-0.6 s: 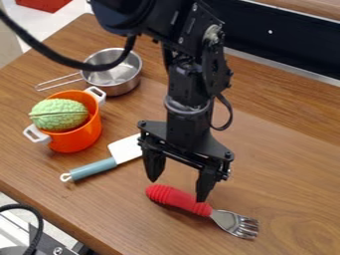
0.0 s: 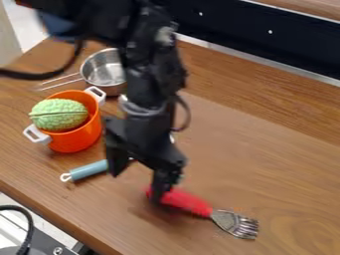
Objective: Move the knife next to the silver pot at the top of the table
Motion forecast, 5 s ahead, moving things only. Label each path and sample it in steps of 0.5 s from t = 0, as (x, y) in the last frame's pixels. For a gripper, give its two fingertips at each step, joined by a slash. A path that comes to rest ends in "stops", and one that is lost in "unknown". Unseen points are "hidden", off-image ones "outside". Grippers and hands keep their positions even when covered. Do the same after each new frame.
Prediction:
white toy knife with blue handle: (124, 152) (124, 152) (124, 152) (125, 153) (125, 154) (126, 155) (118, 139) (153, 108) (180, 96) (198, 93) (200, 92)
black robot gripper: (115, 176)/(155, 203) (99, 172)/(132, 201) (84, 168)/(108, 199) (82, 170)/(101, 200) (88, 176)/(103, 199) (90, 180)/(99, 192) (88, 167)/(96, 177) (131, 137)/(144, 144) (173, 124)/(188, 127) (202, 118)/(218, 117) (205, 117)/(225, 115)

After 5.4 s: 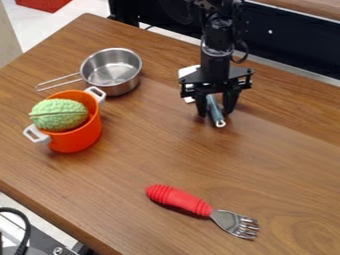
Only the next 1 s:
black robot gripper: (202, 117)/(228, 114) (192, 108)/(231, 105) (179, 95)/(222, 100)

